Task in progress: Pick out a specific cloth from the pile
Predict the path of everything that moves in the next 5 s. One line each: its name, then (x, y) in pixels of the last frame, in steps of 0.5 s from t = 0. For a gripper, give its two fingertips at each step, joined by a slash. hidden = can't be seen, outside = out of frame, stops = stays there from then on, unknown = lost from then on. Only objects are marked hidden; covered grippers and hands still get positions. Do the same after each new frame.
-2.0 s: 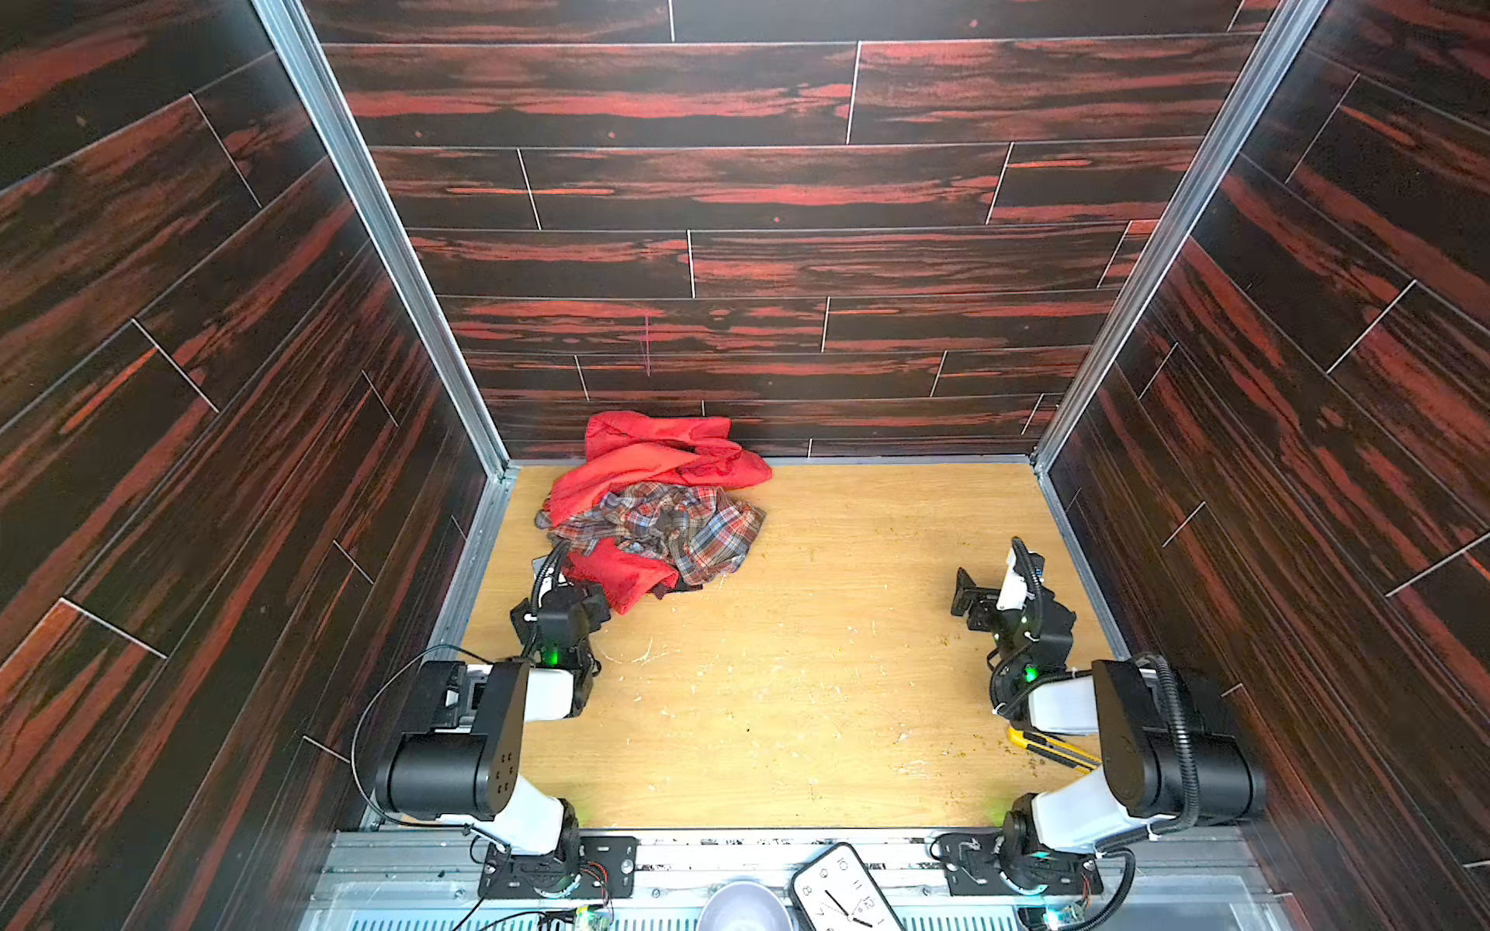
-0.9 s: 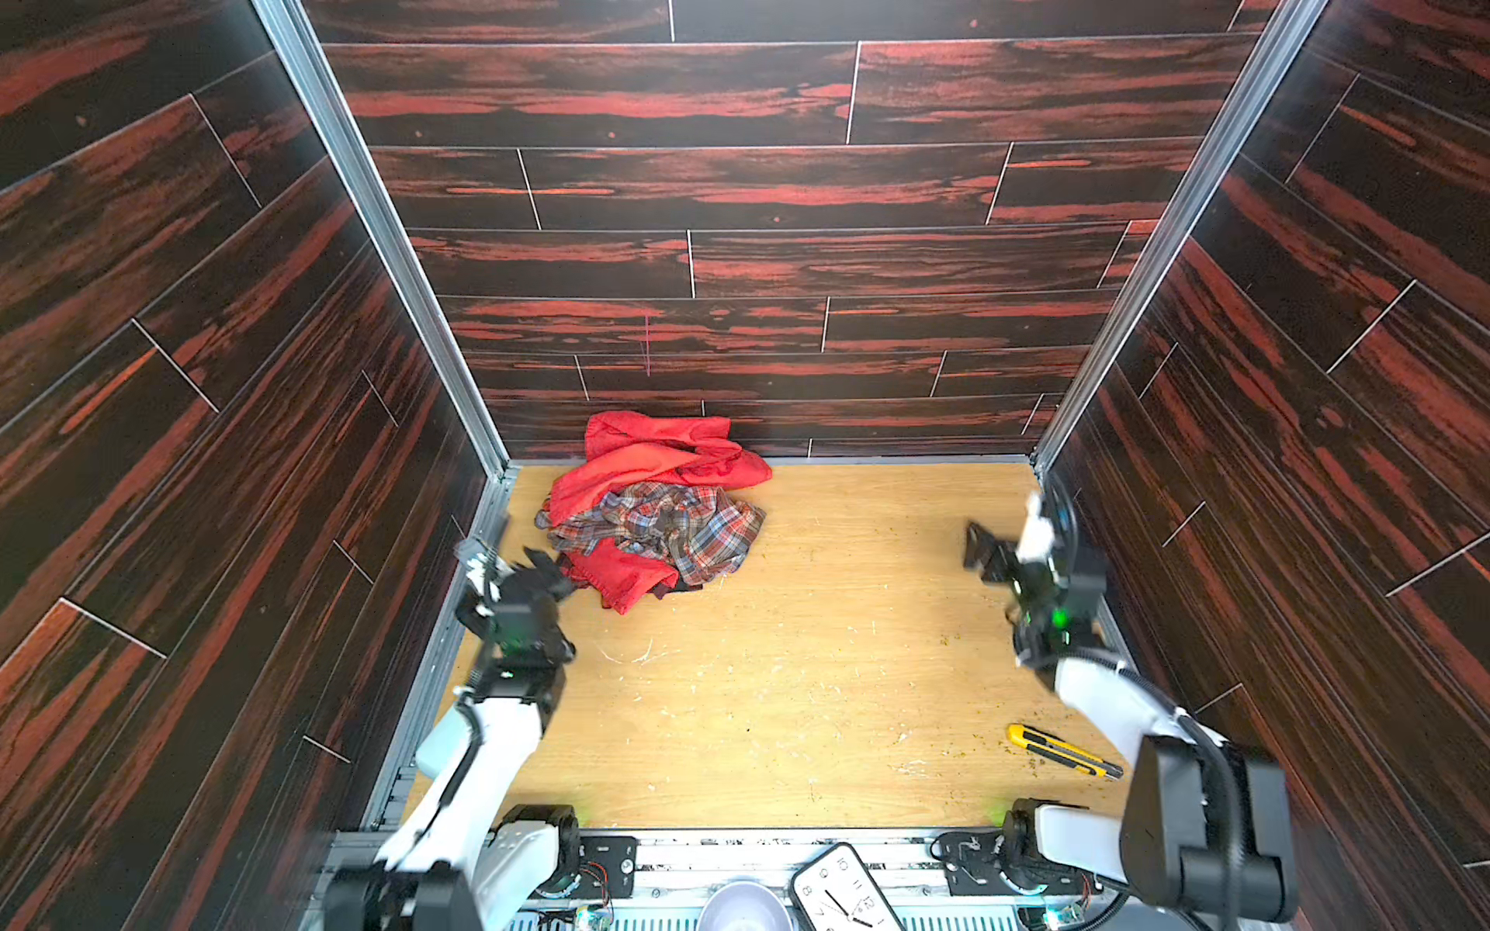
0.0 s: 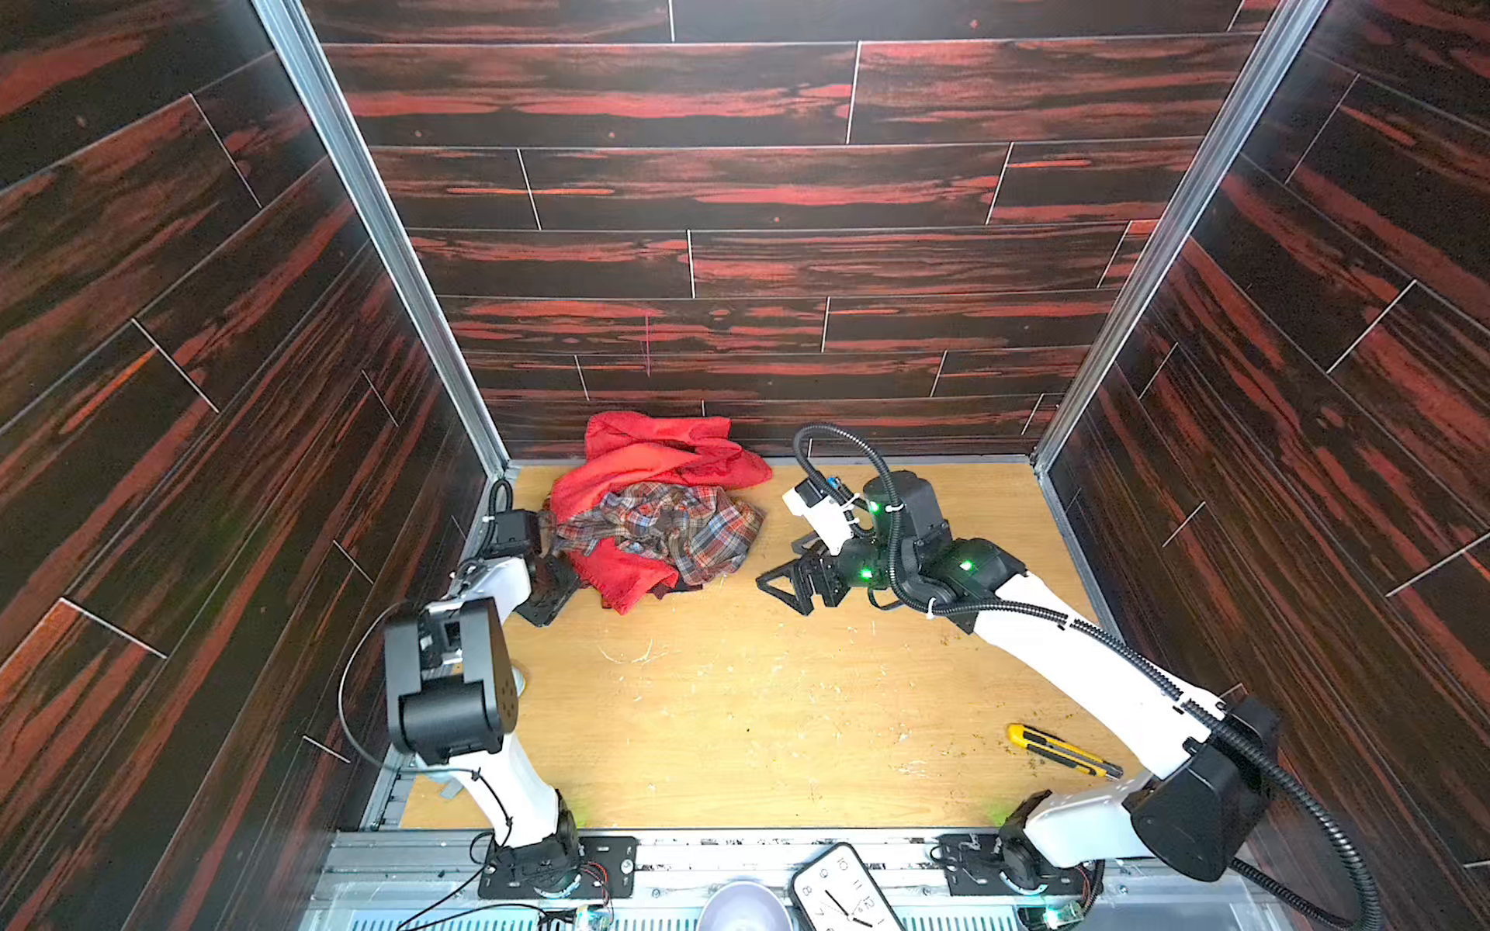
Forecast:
red-black checked shirt with lettering: (624, 545) (624, 545) (624, 545) (618, 544) (586, 512) (531, 396) (680, 487) (710, 542) stops
grey multicolour plaid cloth: (666, 528) (666, 528) (666, 528) (666, 530) (666, 535) (668, 542) (678, 558) stops
robot's left gripper: (554, 608)/(570, 589) (554, 604)/(568, 585) (559, 590)/(567, 577) (562, 585)/(562, 584) (526, 472)/(527, 470) (596, 185)/(597, 184) (863, 315)/(865, 314) (737, 487)/(792, 490) (625, 548)/(684, 534) (634, 577)/(690, 558) (631, 572)/(687, 552)
robot's right gripper: (758, 583)/(790, 551) (758, 590)/(791, 558) (756, 587)/(789, 554) (760, 584)/(795, 552) (838, 539)/(881, 538) (873, 536)/(916, 542) (898, 534)/(942, 542) (875, 554)/(911, 558) (755, 597)/(786, 573) (750, 590)/(782, 568) (752, 579)/(768, 567)

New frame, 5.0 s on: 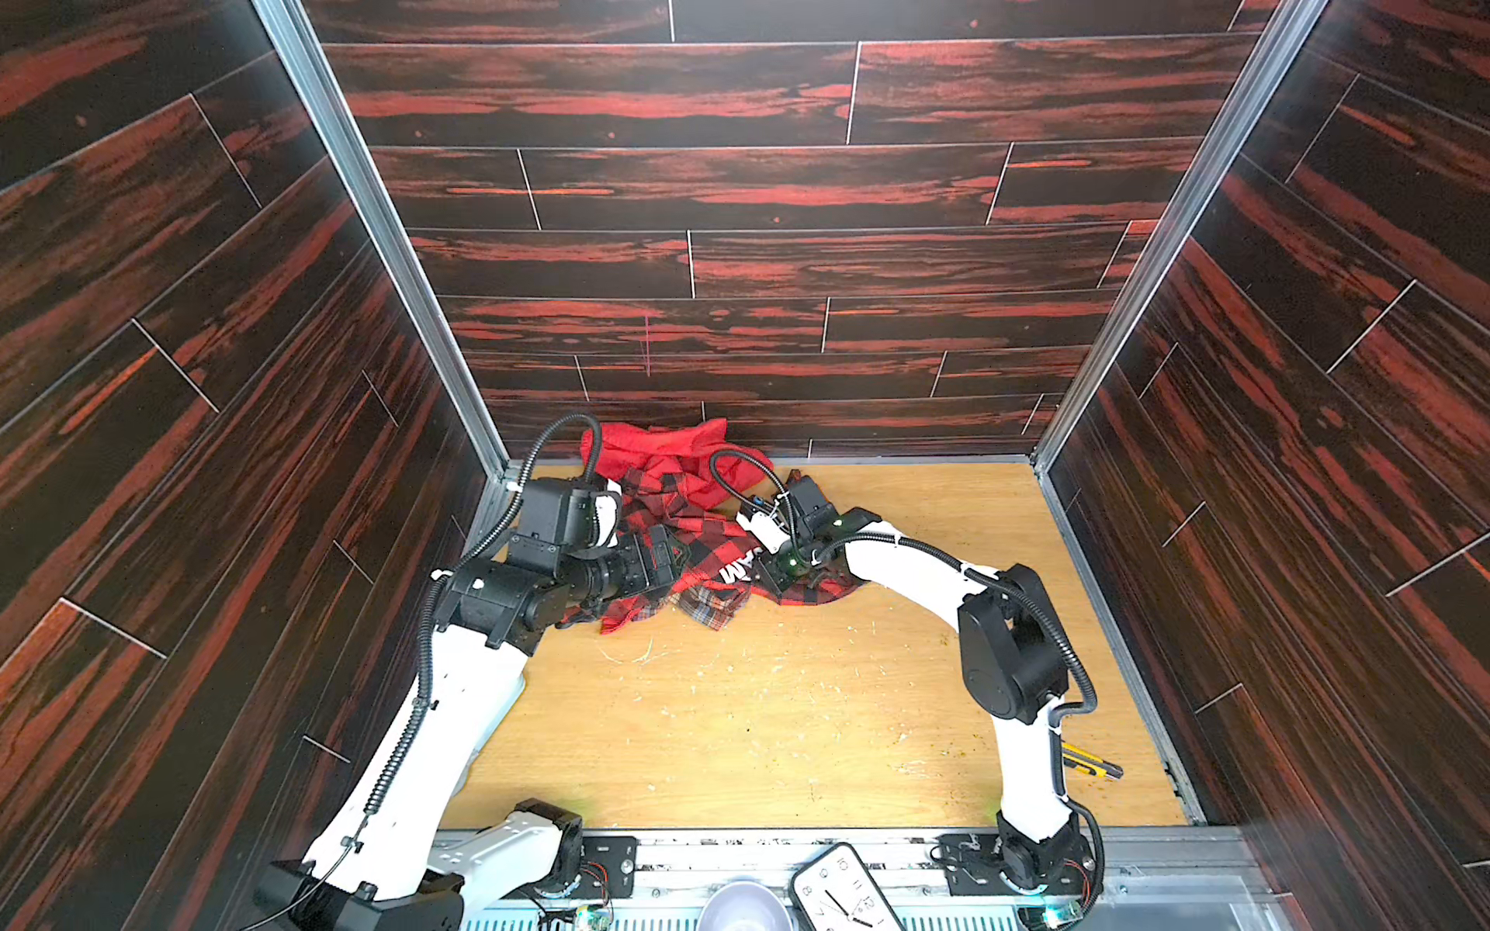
red-black checked shirt with lettering: (705, 549) (722, 523) (775, 435) (1086, 369) (943, 465) (965, 499) (974, 573) (958, 588) stops
robot's left gripper: (631, 572)/(687, 552) (623, 566)/(681, 546) (597, 531)/(659, 515) (614, 527)/(671, 512) (627, 522)/(682, 507) (635, 524)/(689, 510) (662, 526)/(713, 517) (729, 555)/(781, 565) (733, 546)/(786, 556) (754, 557)/(806, 574) (770, 547)/(822, 564)
robot's right gripper: (752, 579)/(768, 567) (730, 498)/(731, 497) (859, 271)/(860, 271) (1119, 208)/(1119, 209) (970, 329)/(970, 329) (1035, 411)/(1035, 412) (931, 472)/(932, 472) (986, 573)/(987, 573) (989, 564)/(1027, 586) (1068, 566)/(1098, 602) (1053, 567)/(1077, 601)

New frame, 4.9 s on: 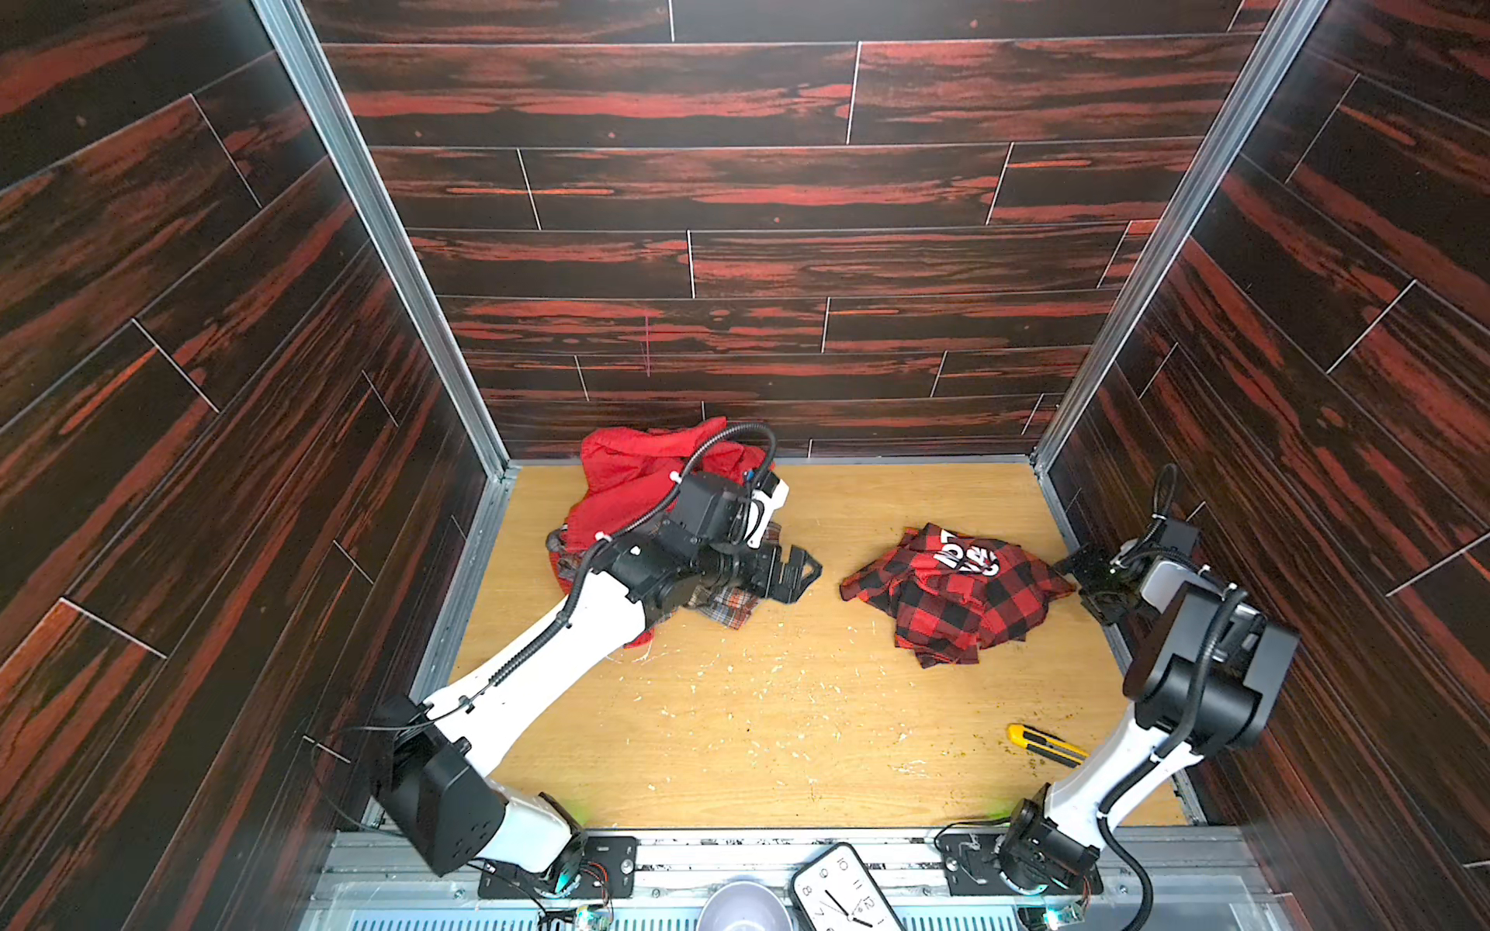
robot's right gripper: (1056, 565)/(1082, 600) (1054, 562)/(1065, 580) (1044, 540)/(1044, 541) (955, 506)/(955, 506) (887, 575)/(888, 576) (889, 574)/(929, 587) (934, 544)/(986, 553) (913, 561)/(960, 570) (901, 581)/(950, 592) (938, 574)/(995, 576) (931, 588)/(961, 587)

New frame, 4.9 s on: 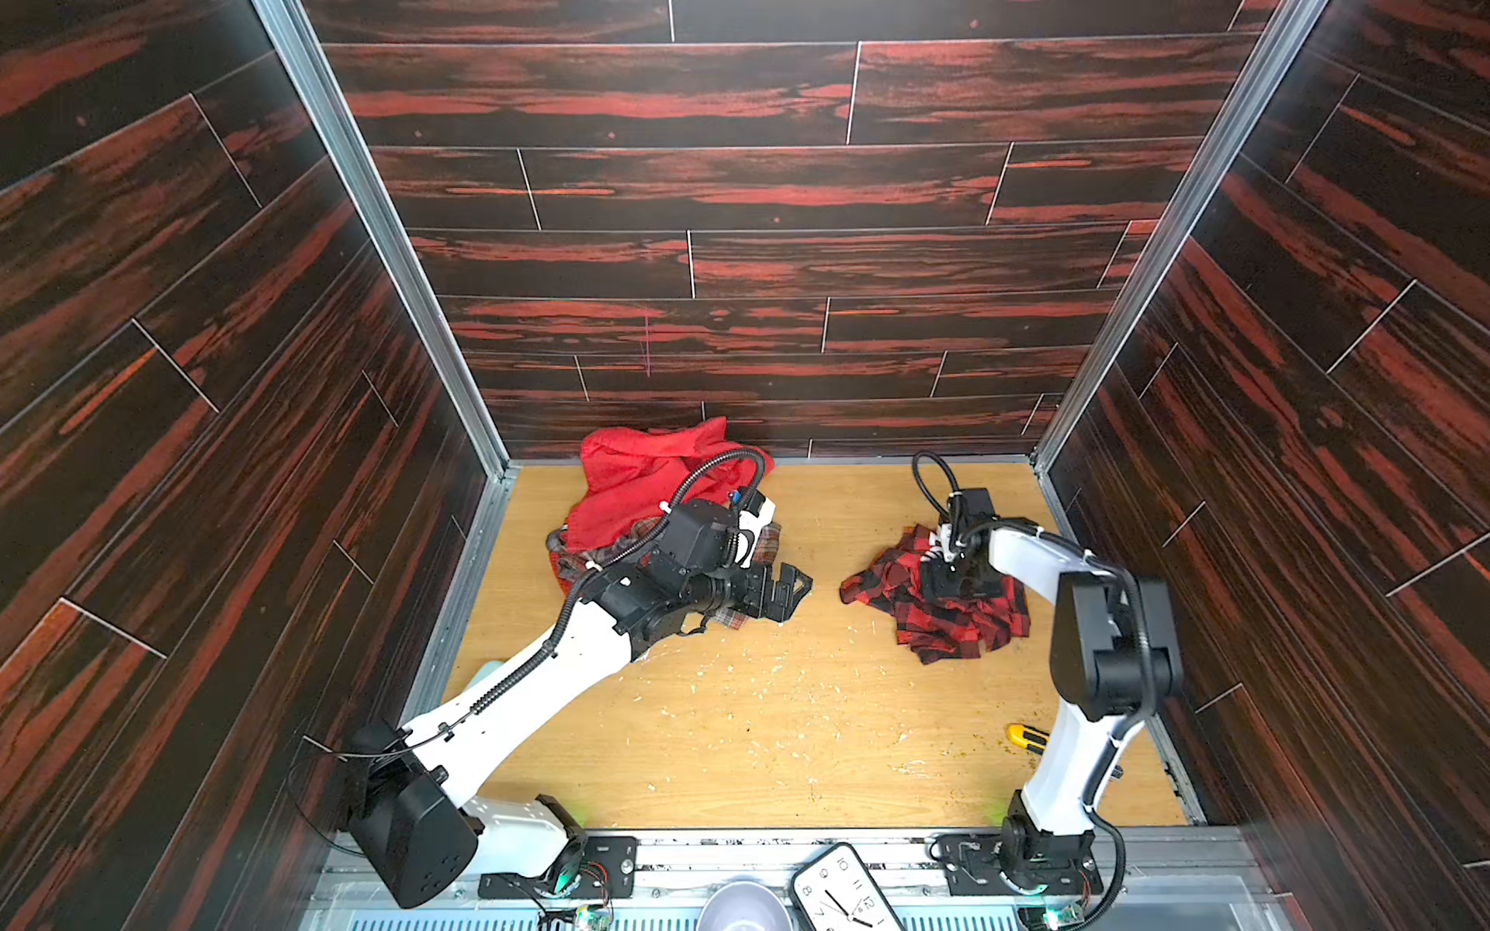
red-black checked shirt with lettering: (938, 594) (963, 540) (988, 487) (978, 497) (975, 524) (977, 533) stops
robot's right gripper: (928, 594)/(970, 592) (948, 560)/(952, 561) (1026, 435)/(1031, 435) (996, 456)/(999, 457) (1015, 540)/(1018, 542) (1003, 541)/(1034, 553) (1004, 498)/(1050, 518) (966, 484)/(1008, 498) (1014, 546)/(1055, 576) (1054, 576)/(1088, 613) (1064, 579)/(1094, 609)

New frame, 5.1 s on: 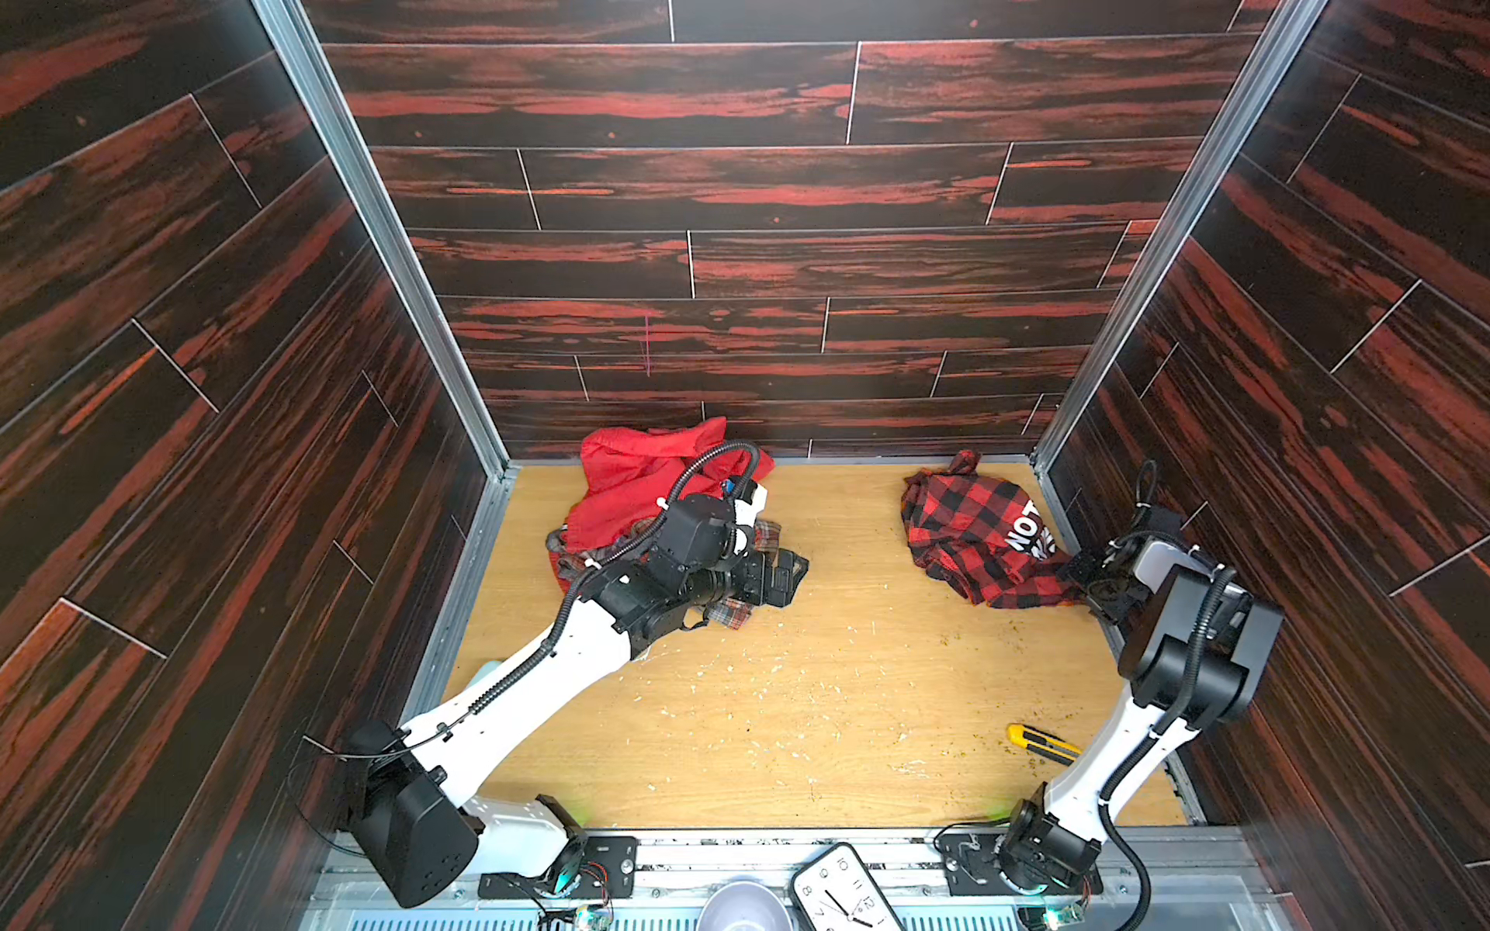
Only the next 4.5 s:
red-black checked shirt with lettering: (983, 540) (982, 539) (973, 531) (953, 511) stops
robot's left gripper: (751, 553)/(806, 566) (752, 553)/(808, 565) (752, 552)/(808, 565) (751, 551)/(807, 563) (743, 548)/(800, 559) (727, 553)/(786, 569) (680, 539)/(745, 554) (529, 604)/(594, 592) (510, 635)/(568, 612) (527, 605)/(582, 586)
robot's right gripper: (1062, 580)/(1091, 610) (1070, 592)/(1071, 593) (1060, 552)/(1061, 552) (952, 447)/(953, 448) (904, 526)/(913, 529) (910, 469)/(953, 482) (963, 459)/(1002, 483) (992, 562)/(1043, 583) (974, 620)/(1024, 632) (964, 586)/(1014, 590)

